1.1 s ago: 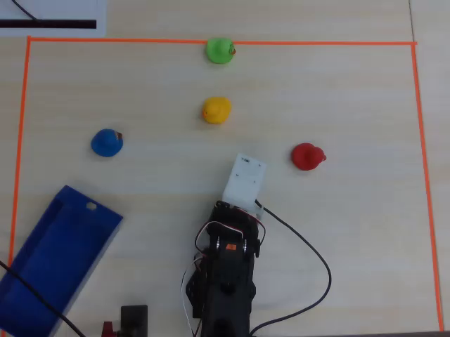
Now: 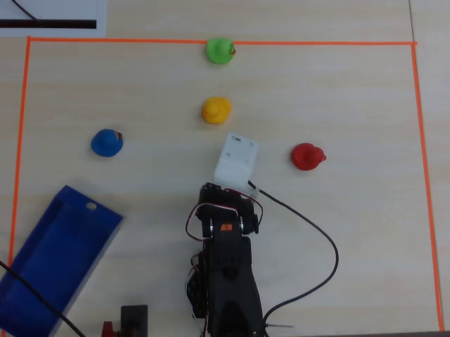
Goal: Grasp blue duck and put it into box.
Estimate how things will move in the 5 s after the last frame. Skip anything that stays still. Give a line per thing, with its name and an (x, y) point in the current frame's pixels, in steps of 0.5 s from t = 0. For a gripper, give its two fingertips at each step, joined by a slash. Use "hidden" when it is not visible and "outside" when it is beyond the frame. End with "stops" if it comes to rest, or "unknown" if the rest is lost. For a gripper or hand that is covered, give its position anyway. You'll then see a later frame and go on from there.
blue rubber duck: (107, 143) (107, 143) (107, 143) hidden hidden hidden hidden hidden (72, 224) stops
black robot gripper: (224, 199)/(229, 200) (161, 164)/(178, 167) (106, 137)/(132, 143) (99, 141)/(121, 146) (100, 137)/(119, 144) (87, 160)/(107, 165) (67, 201)/(89, 203) (46, 242)/(70, 242) (141, 144)/(170, 148) (231, 143)/(244, 150) (231, 178)/(238, 180)

